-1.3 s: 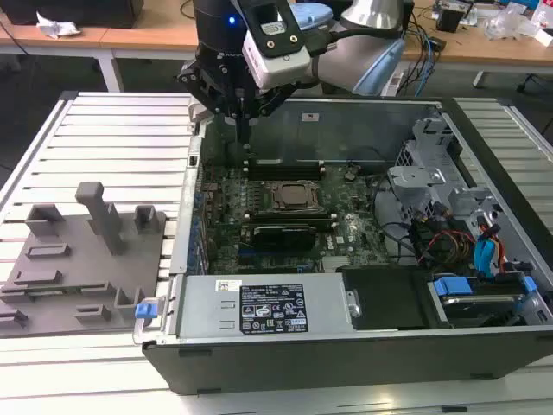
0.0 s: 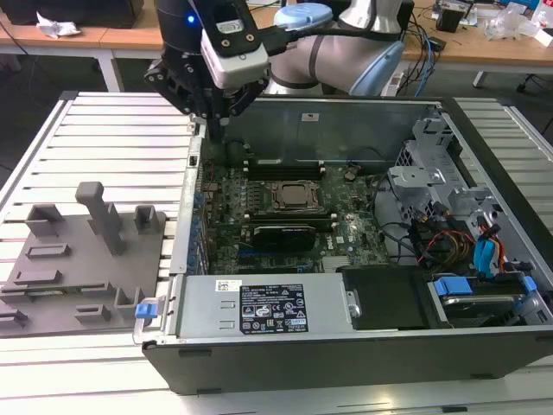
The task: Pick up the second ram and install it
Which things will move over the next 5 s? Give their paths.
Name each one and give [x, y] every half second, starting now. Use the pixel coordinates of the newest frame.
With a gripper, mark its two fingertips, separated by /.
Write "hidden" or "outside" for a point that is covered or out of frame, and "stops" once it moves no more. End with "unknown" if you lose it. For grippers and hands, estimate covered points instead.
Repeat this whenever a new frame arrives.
gripper: [211, 138]/[210, 138] [194, 139]/[193, 139] [179, 139]/[179, 139] [168, 139]/[168, 139] [162, 139]/[161, 139] [154, 139]/[154, 139] [146, 139]/[145, 139] [130, 140]/[129, 140] [125, 140]/[124, 140] [117, 140]/[117, 140] [112, 140]/[111, 140]

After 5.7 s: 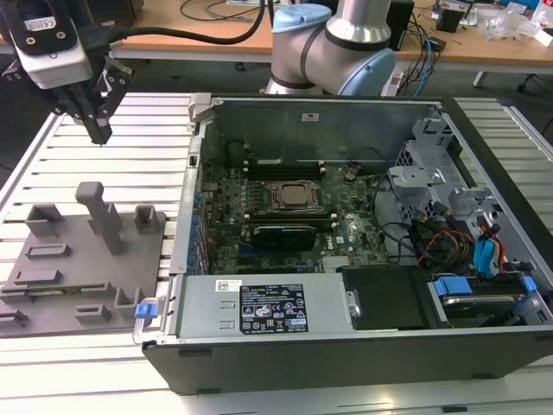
gripper: [101, 140]/[101, 140] [91, 140]/[90, 140] [70, 141]/[69, 141] [55, 141]/[54, 141] [46, 142]/[45, 142] [35, 143]/[35, 142] [25, 149]/[25, 149] [12, 159]/[12, 159] [4, 172]/[3, 172] [2, 178]/[2, 178] [1, 184]/[0, 184]

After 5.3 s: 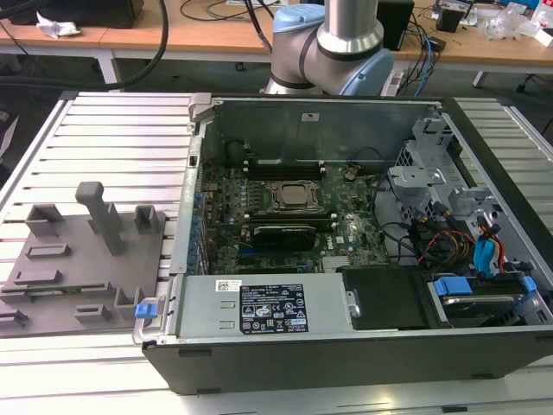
gripper: outside outside outside [7, 208]/[7, 208] stops

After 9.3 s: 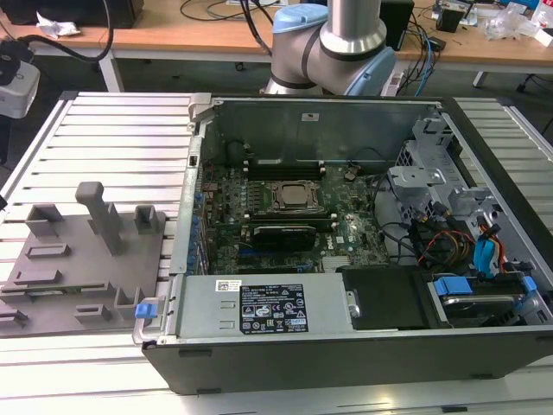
gripper: outside outside outside outside outside outside outside [2, 208]/outside [6, 212]/outside [8, 215]/outside [10, 218]/[2, 233]

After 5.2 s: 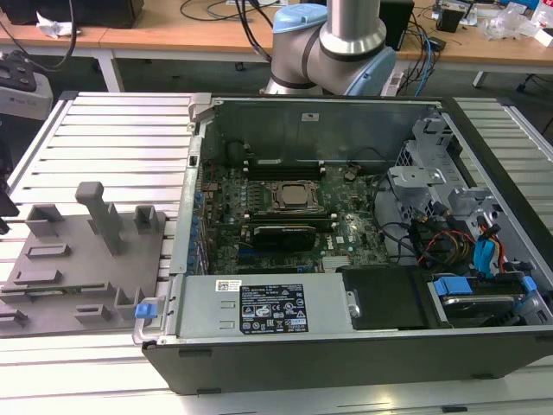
gripper: [11, 219]/[3, 234] [14, 222]/[6, 237] [16, 224]/[8, 240] [19, 228]/[11, 243] [21, 231]/[14, 246] [24, 234]/[16, 248] [26, 236]/[19, 251] [28, 239]/[21, 254] [31, 242]/[24, 257] [33, 245]/[26, 259] [35, 247]/[29, 262]

